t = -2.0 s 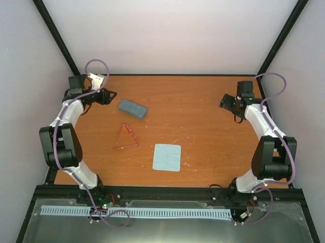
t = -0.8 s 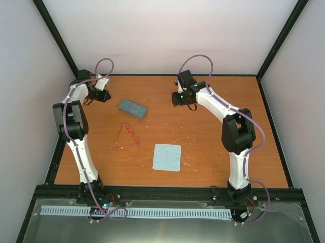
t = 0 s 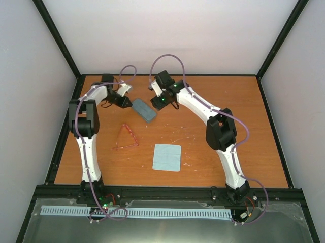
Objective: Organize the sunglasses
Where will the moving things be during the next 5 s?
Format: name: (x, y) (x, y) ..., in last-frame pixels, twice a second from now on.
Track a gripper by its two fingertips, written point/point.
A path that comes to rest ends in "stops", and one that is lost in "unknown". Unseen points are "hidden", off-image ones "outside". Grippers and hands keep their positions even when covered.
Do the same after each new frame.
grey glasses case with green lining: (144, 110) (145, 114) (146, 114) (149, 113) (153, 113) (153, 113) (153, 113) (153, 113) (150, 108) (147, 106) (146, 107)
robot's left gripper: (131, 105)/(132, 106) (137, 101)/(142, 104) (135, 106)/(136, 106) (142, 118)/(142, 118) (141, 114)/(147, 117) (119, 105)/(126, 108) (120, 105)/(127, 108) (120, 105)/(128, 108) (130, 107)/(137, 111) (135, 101)/(139, 105) (136, 103)/(140, 106)
robot's right gripper: (154, 106)/(163, 99) (147, 107)/(157, 101) (147, 111)/(154, 109) (149, 112)/(159, 110) (152, 112)/(163, 108) (151, 116)/(161, 110) (150, 121)/(161, 115) (151, 121)/(160, 116) (148, 119)/(157, 116) (145, 113)/(152, 112) (144, 112)/(151, 113)

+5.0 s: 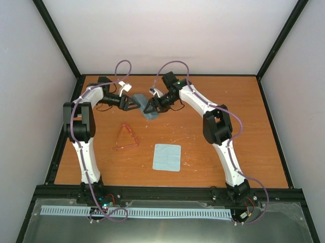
grey glasses case with green lining: (146, 107) (148, 109) (150, 109) (148, 105) (147, 104) (148, 104) (149, 104) (151, 104) (152, 105) (153, 106) (153, 109)
robot's left gripper: (136, 104)/(140, 107) (137, 107)/(142, 110) (137, 108)/(142, 111) (137, 108)/(143, 112) (139, 106)/(141, 109) (140, 104)/(141, 106) (141, 103)/(144, 106) (142, 104)/(146, 107) (141, 104)/(146, 108) (143, 105)/(148, 109) (143, 108)/(149, 113)
robot's right gripper: (144, 112)/(151, 113) (147, 114)/(153, 115) (147, 114)/(154, 116) (147, 110)/(154, 112) (145, 109)/(152, 109) (146, 110)/(154, 110) (147, 110)/(154, 109) (148, 108)/(156, 109) (148, 108)/(156, 110) (150, 109)/(158, 111) (148, 107)/(156, 109)

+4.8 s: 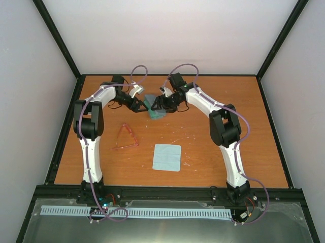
grey glasses case with green lining: (154, 107) (152, 111) (153, 113) (154, 114) (155, 113) (155, 110) (156, 106) (159, 106) stops
robot's left gripper: (143, 106)/(148, 111) (144, 107)/(150, 113) (143, 109)/(150, 116) (145, 110)/(148, 112) (146, 112)/(146, 112) (144, 112)/(144, 112) (140, 107)/(140, 107) (143, 109)/(146, 110) (138, 109)/(147, 111) (127, 99)/(136, 102) (128, 100)/(135, 102)
robot's right gripper: (150, 109)/(159, 111) (148, 109)/(156, 112) (153, 113)/(160, 115) (154, 113)/(160, 115) (153, 111)/(162, 114) (166, 97)/(177, 99) (162, 110)/(177, 111) (164, 113)/(179, 115) (168, 114)/(181, 116) (173, 129)/(173, 129) (173, 149)/(173, 149)

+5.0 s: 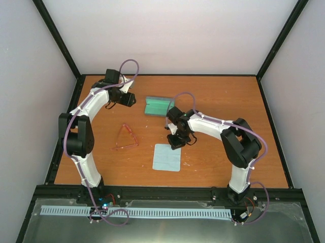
light blue cleaning cloth: (167, 157) (165, 155) (169, 147) (173, 141) stops
robot's left gripper: (127, 100)/(135, 102) (134, 102)/(141, 105) (144, 108)/(146, 110) (149, 112)/(151, 114) (150, 112)/(153, 114) (150, 111)/(153, 113) (151, 110)/(153, 113) (159, 117)/(160, 119) (161, 126)/(162, 128) (164, 127)/(165, 129) (165, 128)/(165, 128)
robot's right gripper: (173, 149)/(173, 149) (169, 148)/(170, 147) (174, 138)/(175, 138) (175, 131)/(180, 130) (182, 129)/(189, 127) (181, 132)/(186, 130) (183, 132)/(184, 132) stops

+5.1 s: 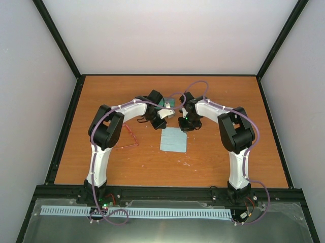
light blue cleaning cloth: (174, 140) (173, 137) (173, 134) (172, 132) (172, 135) (172, 137) stops
robot's left gripper: (165, 128)/(165, 128) (165, 128)/(165, 128) (166, 119)/(166, 119) (166, 119)/(166, 119) (164, 126)/(164, 126) (163, 130)/(163, 130) (163, 129)/(163, 129) (162, 131)/(162, 131) (161, 130)/(162, 133) (160, 133)/(160, 136) (161, 133)/(162, 135)
robot's right gripper: (184, 131)/(184, 131) (184, 130)/(184, 130) (183, 126)/(184, 126) (183, 127)/(184, 127) (182, 131)/(182, 131) (181, 135)/(182, 135) (181, 137)/(181, 137) (181, 139)/(181, 139) stops

